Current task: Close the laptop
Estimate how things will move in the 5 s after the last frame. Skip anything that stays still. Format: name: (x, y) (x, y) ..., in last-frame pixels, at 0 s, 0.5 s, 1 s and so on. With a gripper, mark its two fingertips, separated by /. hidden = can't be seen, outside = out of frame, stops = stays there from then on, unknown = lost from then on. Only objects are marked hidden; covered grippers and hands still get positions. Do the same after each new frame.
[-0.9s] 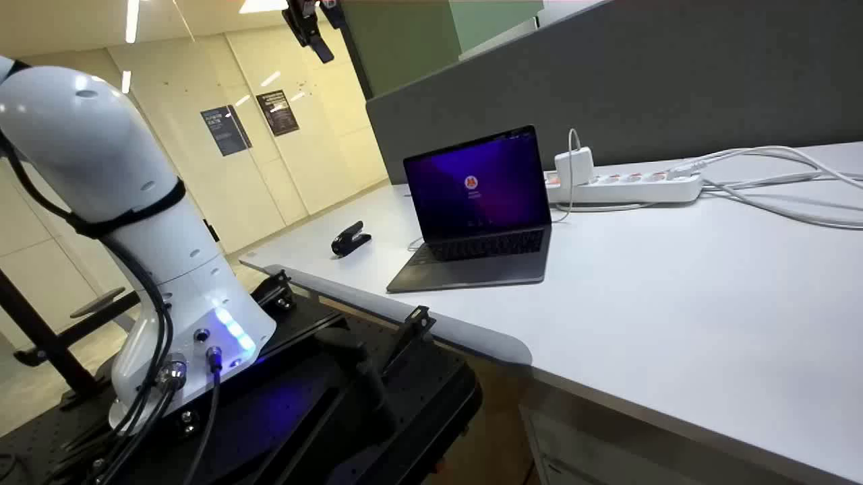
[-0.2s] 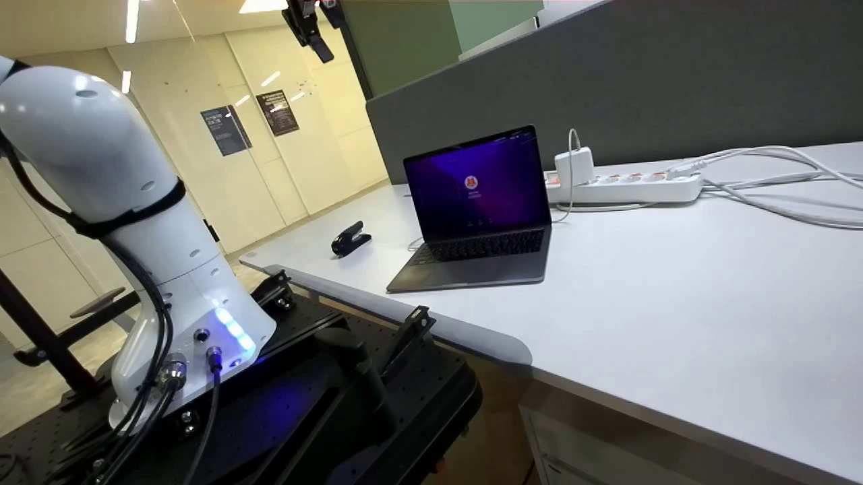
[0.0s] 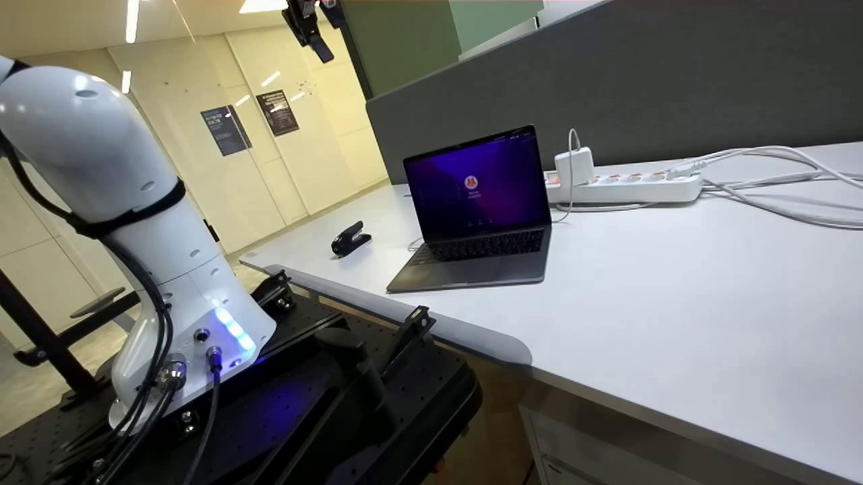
gripper: (342, 26)/(330, 59) (360, 19)/(346, 51) (415, 41)/(387, 69) (433, 81)/(397, 99) (436, 86)/(398, 105) (458, 94)/(419, 114) (479, 100)/(442, 120) (487, 117)/(452, 135) (490, 125)/(454, 141) (483, 133)/(447, 145) (478, 138)/(441, 148)

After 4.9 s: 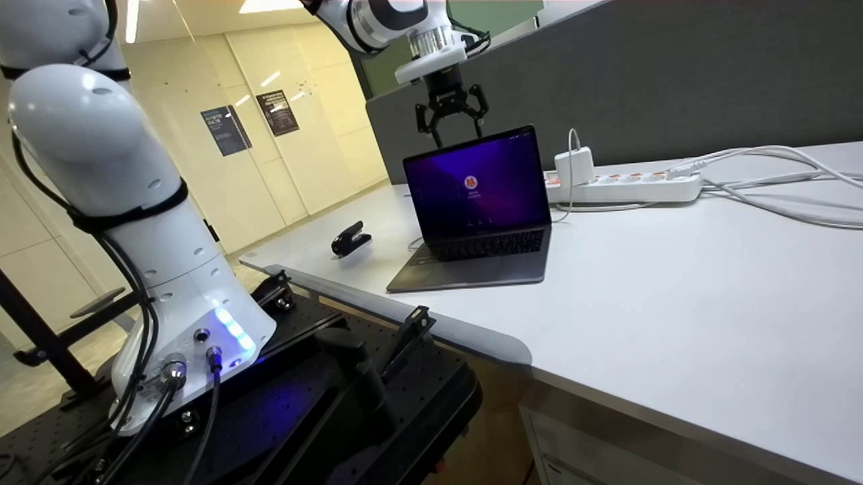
dark gray laptop: (476, 212) (476, 212) (476, 212) (476, 212) (476, 212) (476, 212) (474, 213) (473, 220) (473, 237) (472, 253) (471, 258)
gripper: (479, 137)/(442, 148) (469, 140)/(432, 150) (468, 139)/(431, 149) (472, 118)/(436, 129) (475, 123)/(439, 135) (484, 137)/(449, 149) (485, 146)/(448, 157) (475, 161)/(436, 170) (464, 192)/(423, 198) (464, 224)/(423, 228) (472, 250)/(432, 254)

